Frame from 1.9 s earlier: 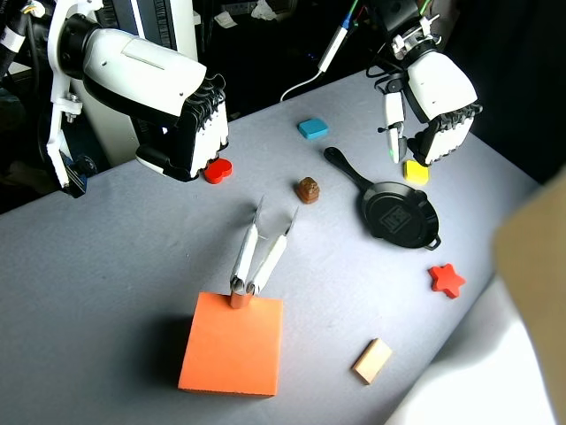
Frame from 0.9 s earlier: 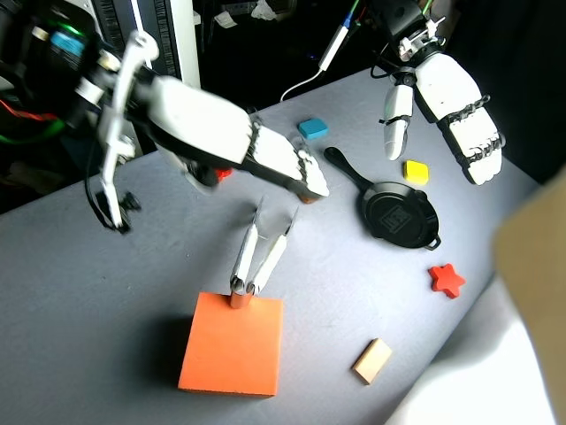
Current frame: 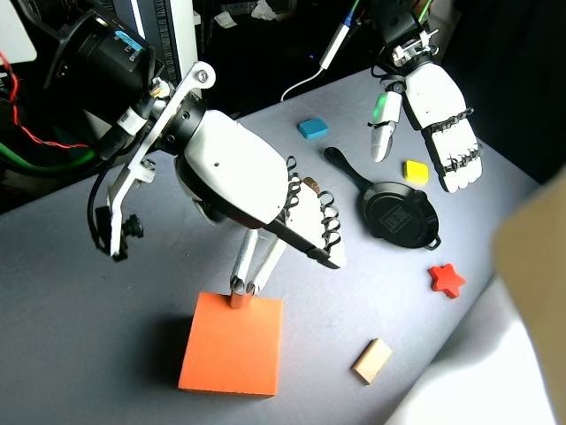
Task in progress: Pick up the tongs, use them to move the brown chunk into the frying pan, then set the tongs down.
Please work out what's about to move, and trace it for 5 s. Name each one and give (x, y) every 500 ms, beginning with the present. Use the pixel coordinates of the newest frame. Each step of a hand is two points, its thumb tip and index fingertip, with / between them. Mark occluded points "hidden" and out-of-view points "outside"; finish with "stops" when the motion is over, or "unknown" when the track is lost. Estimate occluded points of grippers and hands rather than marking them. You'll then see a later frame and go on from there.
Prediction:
white-handled metal tongs: (262, 251) (262, 251) (262, 251) (262, 251) (262, 251) (261, 251) (259, 250) (257, 249) (255, 247) (255, 245) (257, 234)
orange box: (232, 344) (232, 344) (232, 344) (232, 344) (232, 344) (232, 344) (231, 344) (229, 344) (228, 344) (225, 346) (215, 356)
left robot hand: (218, 220)/(331, 235) (229, 217)/(325, 246) (226, 229)/(316, 257) (224, 245)/(310, 271) (222, 260)/(308, 282) (223, 262)/(301, 282) (227, 265)/(290, 281) (229, 263)/(284, 279) (232, 261)/(277, 277) (233, 259)/(274, 276) (233, 253)/(271, 272)

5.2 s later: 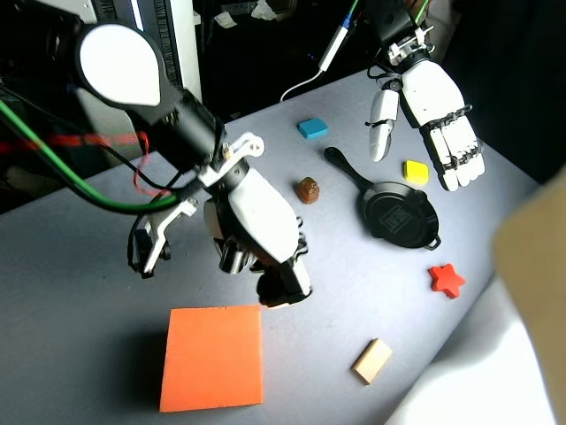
white-handled metal tongs: (257, 231) (260, 211) (264, 200) (265, 189) (269, 179) (272, 178) (271, 183) (268, 190) stops
left robot hand: (233, 251)/(270, 271) (238, 224)/(271, 252) (242, 208)/(275, 243) (243, 196)/(273, 231) (247, 186)/(276, 220) (250, 185)/(278, 219) (248, 189)/(276, 223) (246, 197)/(273, 228) stops
right robot hand: (376, 159)/(451, 189) (378, 160)/(454, 189) (386, 161)/(462, 188) stops

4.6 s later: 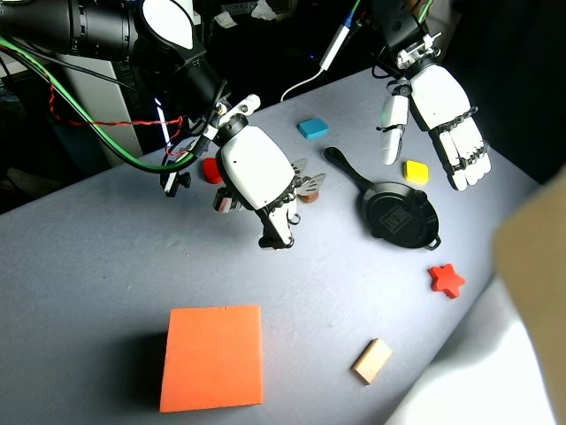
white-handled metal tongs: (265, 188) (268, 190) (271, 192) (273, 194) (271, 195) (271, 196) (271, 197) (272, 197) (274, 195) (276, 194) (272, 198)
left robot hand: (244, 195)/(272, 226) (247, 196)/(274, 227) (249, 198)/(276, 229) (251, 199)/(277, 230) (249, 200)/(273, 230) (250, 200)/(269, 228) (252, 200)/(264, 223) (253, 199)/(266, 222) (256, 198)/(269, 221) (258, 197)/(270, 221) (253, 201)/(268, 225)

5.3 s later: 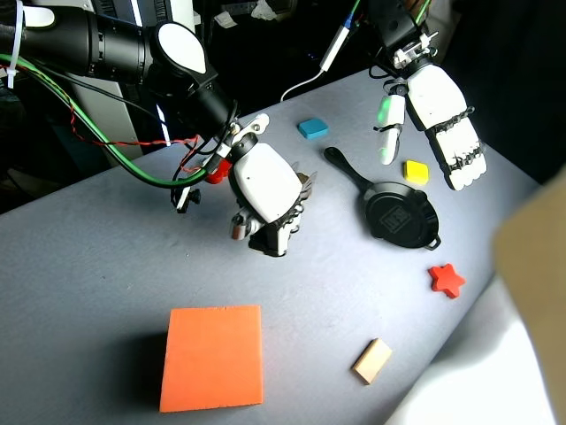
white-handled metal tongs: (270, 202) (268, 204) (271, 200) (274, 196) (277, 193) (279, 192) (296, 192) (340, 198) (362, 206) (364, 210) (362, 217)
brown chunk: (299, 183) (298, 183) (305, 186) (310, 188) (313, 190) (316, 191) (335, 193) (379, 197) (397, 203) (392, 206) (392, 210)
left robot hand: (250, 205)/(266, 228) (249, 208)/(265, 231) (247, 205)/(261, 226) (247, 200)/(258, 220) (247, 196)/(256, 214) (247, 194)/(257, 211) (263, 193)/(274, 213) (307, 201)/(318, 221) (332, 211)/(343, 230) (339, 214)/(349, 234) (340, 219)/(352, 249)
right robot hand: (386, 162)/(457, 188) (386, 162)/(458, 188) (388, 163)/(460, 189) (388, 163)/(460, 189) (388, 163)/(460, 189) (388, 163)/(459, 189) (393, 163)/(463, 188) (413, 165)/(482, 183) (421, 163)/(486, 180) stops

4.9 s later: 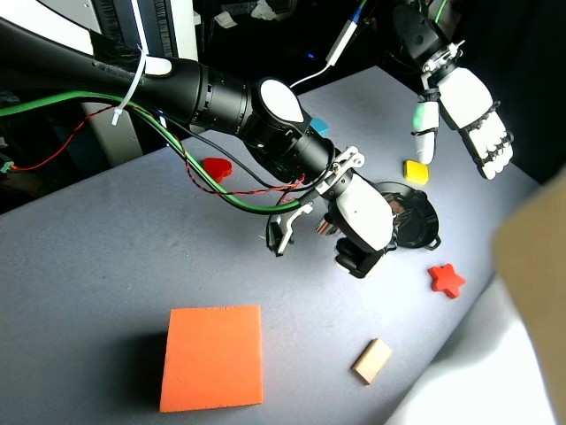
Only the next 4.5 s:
white-handled metal tongs: (363, 216) (361, 222) (368, 224) (354, 223) (321, 224) (289, 224) (288, 237) (281, 237) stops
brown chunk: (392, 210) hidden hidden hidden hidden (381, 215) stops
left robot hand: (340, 217)/(351, 247) (340, 227)/(358, 256) (348, 230)/(371, 259) (334, 231)/(363, 258) (302, 233)/(337, 256) (270, 236)/(311, 253) (258, 252)/(332, 257) (233, 219)/(297, 241) (205, 209)/(252, 234) (186, 225)/(215, 237)
right robot hand: (424, 162)/(489, 177) (424, 162)/(490, 177) (424, 162)/(489, 177) (415, 163)/(480, 180) (400, 165)/(465, 186) (385, 166)/(449, 191) (386, 166)/(451, 190) (384, 166)/(437, 191) (378, 168)/(414, 183) (371, 171)/(394, 171)

